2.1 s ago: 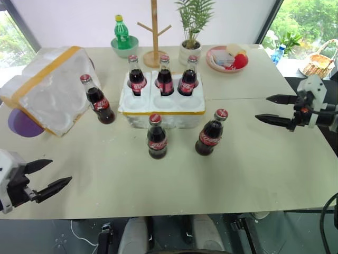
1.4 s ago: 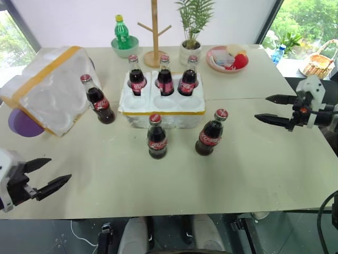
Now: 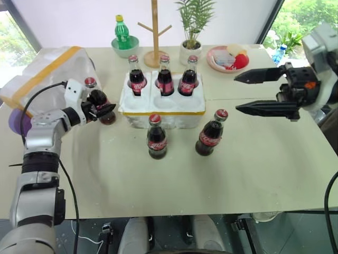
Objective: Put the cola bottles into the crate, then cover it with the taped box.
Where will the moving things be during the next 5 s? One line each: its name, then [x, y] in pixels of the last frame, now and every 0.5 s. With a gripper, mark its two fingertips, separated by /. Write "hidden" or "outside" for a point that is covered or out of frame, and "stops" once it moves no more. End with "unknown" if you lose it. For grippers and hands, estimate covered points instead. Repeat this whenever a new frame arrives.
glass cola bottle: [100, 102] [116, 93] [159, 70] [171, 86] [167, 94] stops
glass cola bottle: [157, 138] [159, 137] [163, 136] [161, 137] [160, 137] [160, 136] [161, 136] [149, 106] [133, 70] [136, 88] [137, 93]
glass cola bottle: [211, 134] [214, 135] stops
white foam box with yellow tape: [51, 90] [55, 88] [60, 86] [56, 86] [54, 87] [56, 87] stops
left gripper: [105, 97]/[116, 105] [123, 89]/[133, 101] [164, 70]/[175, 81] [177, 84]/[185, 98] [151, 82]/[156, 102] [147, 106]/[149, 128] [161, 128]/[164, 149] [155, 103]/[161, 121] [142, 72]/[151, 84] [143, 88]/[150, 102] [139, 87]/[144, 105]
right gripper: [233, 79]/[235, 107] [234, 79]/[230, 105] [234, 84]/[225, 109] [233, 87]/[222, 110] [233, 84]/[224, 107] [229, 83]/[226, 110] [228, 83]/[226, 110] [229, 82]/[224, 107] [228, 81]/[221, 105] [228, 82]/[220, 106] [235, 88]/[227, 110]

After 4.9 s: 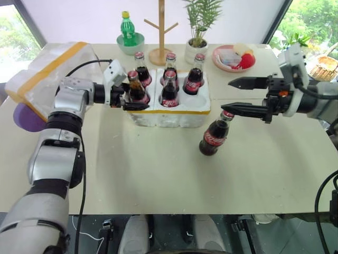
glass cola bottle: [170, 93] [167, 94] [168, 94] [166, 94] [164, 94] [164, 93] [163, 93] [166, 93] stops
glass cola bottle: [216, 134] [213, 133] [214, 133] [217, 108] [211, 75] [193, 86] [190, 93] [193, 93] stops
white foam box with yellow tape: [57, 85] [55, 88] [57, 88] [54, 89] [51, 89] [50, 88] [50, 89] [53, 87] [51, 88] [89, 65] [127, 41]
left gripper: [144, 89]/[150, 106] [119, 79]/[119, 101] [137, 101]/[136, 126] [140, 98]/[139, 124] [138, 95]/[139, 120] [109, 97]/[115, 120] [44, 98]/[61, 121] outside [31, 116]/[41, 129] [57, 90]/[65, 101] [84, 64]/[89, 74]
right gripper: [228, 83]/[220, 106] [267, 107]/[256, 125] [226, 132]/[211, 147] [211, 105]/[197, 116] [199, 76]/[188, 87] [200, 79]/[192, 90] [242, 67]/[228, 84] [233, 75]/[222, 93] [232, 80]/[220, 99] [240, 79]/[228, 98] [248, 77]/[236, 96]

